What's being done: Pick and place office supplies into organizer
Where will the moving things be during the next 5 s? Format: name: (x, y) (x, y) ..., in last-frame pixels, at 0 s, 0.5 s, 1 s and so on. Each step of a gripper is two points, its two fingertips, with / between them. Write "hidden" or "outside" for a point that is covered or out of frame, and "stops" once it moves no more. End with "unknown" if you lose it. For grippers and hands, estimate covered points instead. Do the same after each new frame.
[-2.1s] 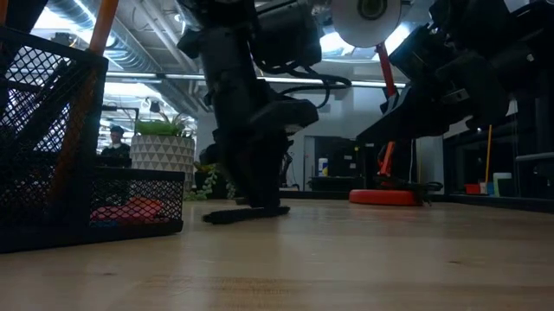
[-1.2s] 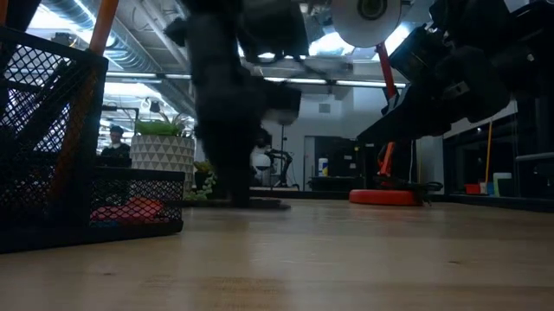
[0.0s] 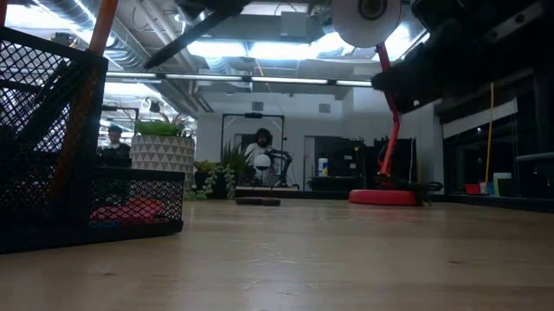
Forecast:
black pen: (197, 31) (124, 4) (47, 9) (44, 53) (42, 97) (35, 115) (25, 120) (29, 126) stops
robot's left gripper: (239, 9)/(238, 7) outside outside outside (113, 4)/outside (107, 30)/(98, 24) (113, 34)/(91, 19) (128, 31)/(101, 12) outside (252, 40)/(252, 30) (251, 112)/(251, 109)
robot's right gripper: (376, 82)/(375, 82) (372, 63)/(372, 63) (366, 48)/(366, 48) (362, 50)/(362, 50) (361, 49)/(361, 49) (362, 49)/(362, 49) (362, 49)/(362, 49) (362, 49)/(362, 49) (362, 49)/(362, 49) (362, 51)/(362, 51) (338, 68)/(338, 68)

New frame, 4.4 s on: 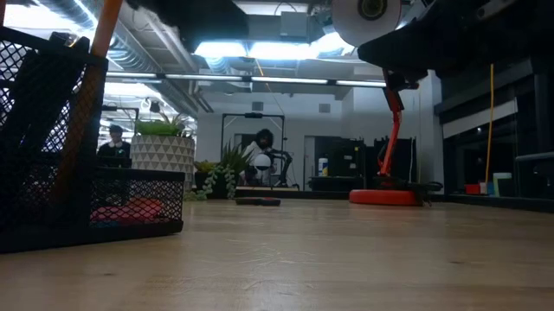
robot's left gripper: (247, 28)/(245, 18) (250, 100)/(251, 96) (238, 161)/(236, 162) (259, 150)/(256, 152) (257, 152)/(250, 156) (261, 174)/(251, 179) (261, 182)/(249, 187) (267, 194)/(254, 199) (271, 206)/(259, 210) stops
robot's right gripper: (362, 49)/(362, 49) (341, 64)/(341, 64) (339, 77)/(339, 77) (341, 85)/(341, 85) (342, 89)/(342, 89) (343, 93)/(343, 93) (348, 107)/(348, 107) stops

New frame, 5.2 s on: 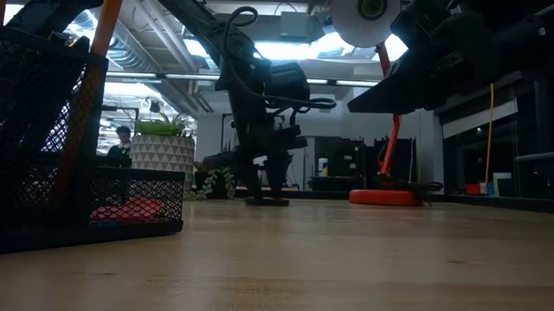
red and black scissors: (267, 202) (267, 202) (267, 202) (265, 202) (258, 201) (259, 201) (259, 201) (259, 201) (254, 185) (251, 141) (249, 90)
robot's left gripper: (274, 206)/(259, 211) (273, 208)/(258, 213) (270, 213)/(256, 217) (265, 216)/(251, 219) (262, 217)/(252, 220) (269, 207)/(264, 210) (265, 214)/(260, 216) (262, 214)/(259, 215) (264, 194)/(261, 195) (279, 133)/(275, 132) (281, 64)/(278, 60)

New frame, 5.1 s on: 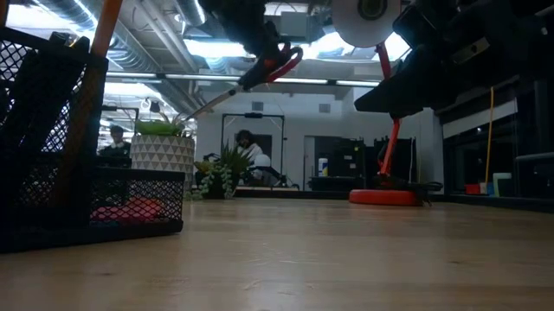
black pen: (29, 126) (29, 126) (29, 126) (29, 126) (28, 126) (23, 124) (18, 122) (16, 121) (14, 121) (15, 121) (10, 117)
red and black scissors: (248, 80) (223, 57) (198, 34) (154, 16) (94, 9) (87, 22) (81, 34) (79, 41) (78, 48) (76, 59) (69, 86)
robot's left gripper: (281, 61)/(278, 58) (295, 53)/(291, 49) outside outside outside outside outside outside outside outside (160, 21)/(151, 9)
robot's right gripper: (357, 104)/(357, 104) (379, 108)/(379, 108) (410, 89)/(410, 89) (404, 74)/(404, 75) (400, 64)/(400, 64) (398, 59)/(398, 59) (398, 57)/(398, 58) stops

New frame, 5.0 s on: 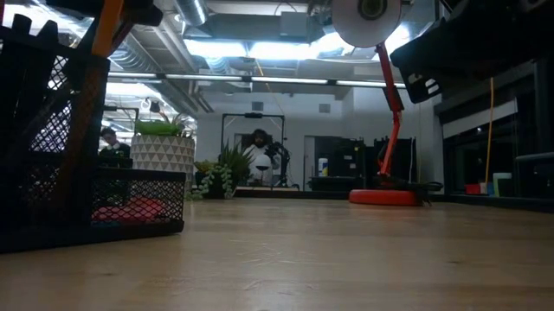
robot's left gripper: (160, 21)/(151, 9) outside outside outside outside outside (123, 32)/(122, 32) (140, 54)/(140, 54) (149, 79)/(149, 79) stops
robot's right gripper: (397, 54)/(397, 54) (397, 54)/(397, 55) (394, 38)/(394, 38) (368, 53)/(368, 53) (326, 9)/(326, 9) outside (396, 20)/(396, 20) (403, 34)/(403, 34) (417, 66)/(417, 66) (418, 86)/(418, 87) (419, 87)/(417, 89)

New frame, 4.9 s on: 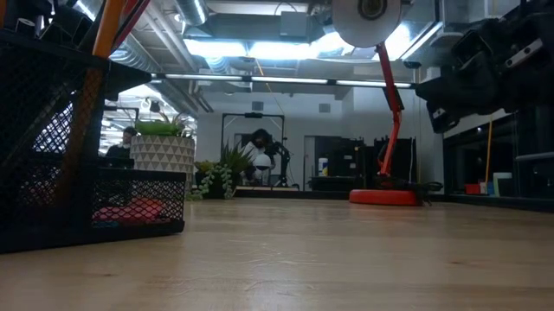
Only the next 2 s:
robot's right gripper: (419, 87)/(417, 89) (433, 51)/(430, 53) (476, 42)/(471, 45) (483, 45)/(479, 47) (483, 45)/(479, 47)

